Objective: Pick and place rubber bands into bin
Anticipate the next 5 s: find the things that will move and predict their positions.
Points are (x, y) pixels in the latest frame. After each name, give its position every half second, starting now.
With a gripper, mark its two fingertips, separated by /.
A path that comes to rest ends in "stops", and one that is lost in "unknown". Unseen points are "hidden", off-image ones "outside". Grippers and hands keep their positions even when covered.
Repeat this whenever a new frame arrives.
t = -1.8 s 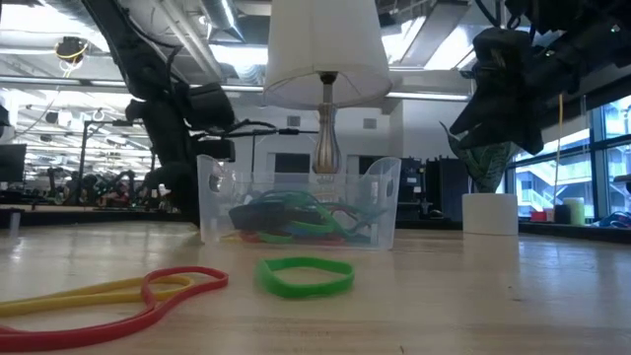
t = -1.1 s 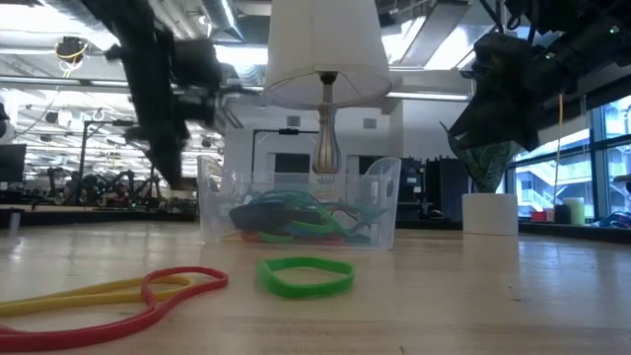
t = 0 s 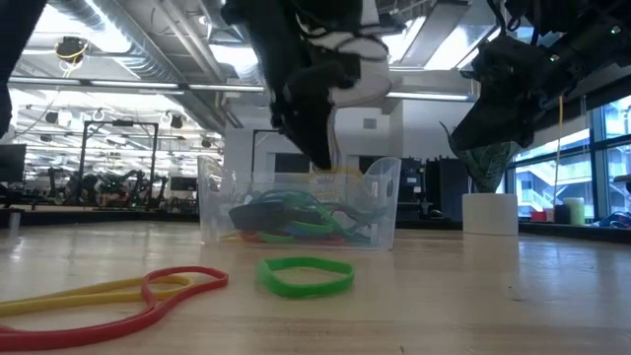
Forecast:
green rubber band: (306, 277) (306, 277) (306, 277) (306, 277) (318, 202) (334, 107) (345, 45) (336, 112) (327, 178) (324, 206) (325, 209)
yellow rubber band: (337, 176) (347, 196) (350, 198) (352, 201) stops
robot's left gripper: (326, 169)/(326, 169) (330, 167)/(337, 163) (298, 78)/(303, 69) (168, 96)/(162, 85) (119, 100)/(104, 84) (106, 100)/(89, 82) (131, 100)/(120, 86) (163, 82)/(158, 70) (163, 83)/(158, 70) (162, 83)/(158, 69) (175, 92)/(176, 81)
robot's right gripper: (451, 139)/(455, 149) (452, 139)/(455, 148) (448, 78)/(448, 79) (395, 104)/(396, 105) (350, 210)/(373, 216) (345, 290)/(353, 288) (347, 55)/(347, 55) (294, 130)/(294, 130) (315, 179)/(315, 179) (330, 196)/(330, 194) (321, 116)/(320, 125)

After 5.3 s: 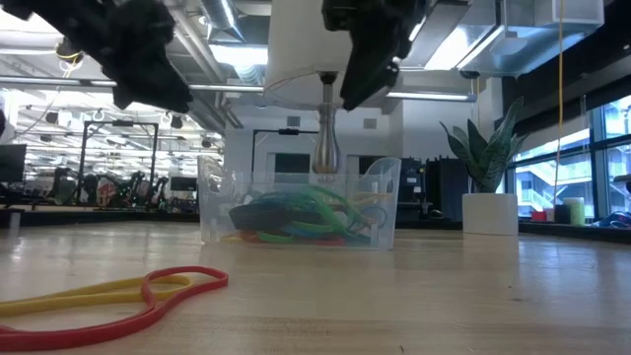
dark rubber band: hidden hidden hidden (217, 219) (215, 163) (267, 120) (310, 149) (293, 205) stops
robot's left gripper: (188, 110)/(191, 101) (197, 176)/(197, 173) (228, 205)/(222, 208) (229, 237)/(222, 239) (194, 188)/(194, 188) (264, 94)/(264, 94) (307, 167)/(308, 167) (285, 160)/(291, 157) (230, 87)/(231, 82) (107, 180)/(77, 179) outside
robot's right gripper: (342, 100)/(344, 111) (369, 84)/(379, 95) (390, 50)/(407, 65) (413, 36)/(432, 52) (516, 53)/(522, 57) (592, 83)/(586, 91) (562, 102)/(558, 107) stops

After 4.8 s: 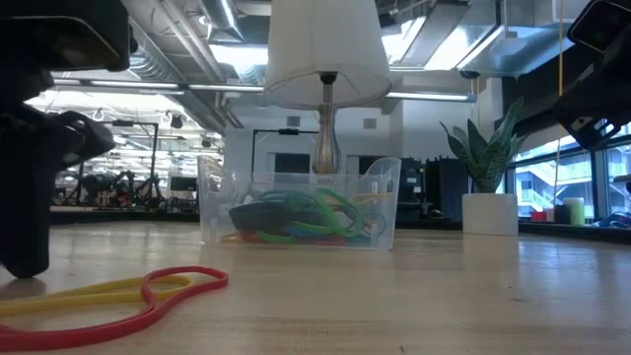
yellow rubber band: (91, 296) (91, 296) (86, 293) (82, 291) (137, 248) (282, 144) (320, 173) (329, 199) (333, 207) stops
robot's left gripper: (24, 293)/outside outside outside outside (71, 81)/(71, 81) (268, 28)/(268, 28) (301, 156)/(301, 156) (300, 141)/(300, 136) (253, 109)/(253, 108) (203, 95)/(203, 95) (169, 82)/(169, 82)
robot's right gripper: (561, 104)/(559, 106) (560, 102)/(558, 104) (560, 103)/(559, 104) (560, 103)/(559, 104) (545, 105)/(543, 107) (522, 118)/(521, 119) (521, 118)/(520, 119) (521, 118)/(521, 120) (520, 114)/(519, 116) (499, 119)/(499, 120) (491, 120)/(491, 122)

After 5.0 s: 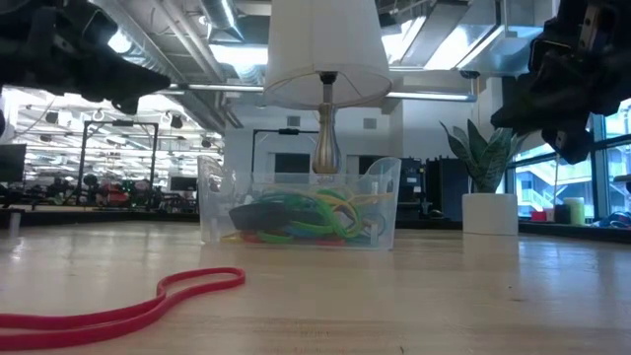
red rubber band: (120, 310) (120, 310) (120, 310) (120, 310) (120, 310) (59, 306) (49, 300) (49, 299) (50, 296) (51, 293) (83, 198)
robot's right gripper: (491, 120)/(491, 122) (474, 62)/(474, 63) (477, 44)/(477, 44) (505, 139)/(503, 142) (247, 284)/(286, 278) outside/(178, 329) (106, 291)/(107, 290) (101, 204)/(122, 210) (61, 234)/(134, 238) (76, 340)/(115, 321) (91, 264)/(92, 264)

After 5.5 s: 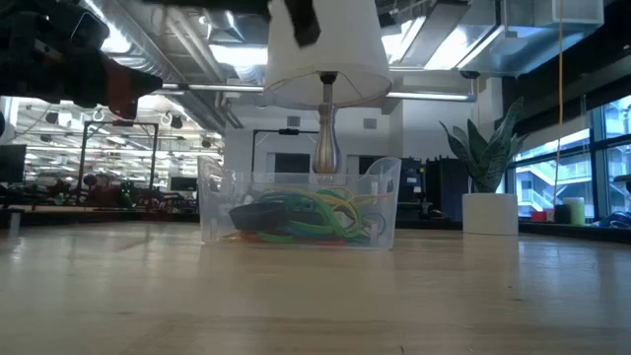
red rubber band: (123, 79) (177, 110) (230, 141) (284, 172) (289, 186) (295, 183) (300, 189) stops
robot's right gripper: outside outside (261, 121)/(261, 121) (264, 147)/(264, 147) (257, 178)/(265, 183) (274, 139)/(294, 154) (348, 125)/(357, 134) (431, 66)/(431, 68) (498, 89)/(497, 90) (517, 70)/(517, 70) (515, 78)/(515, 78)

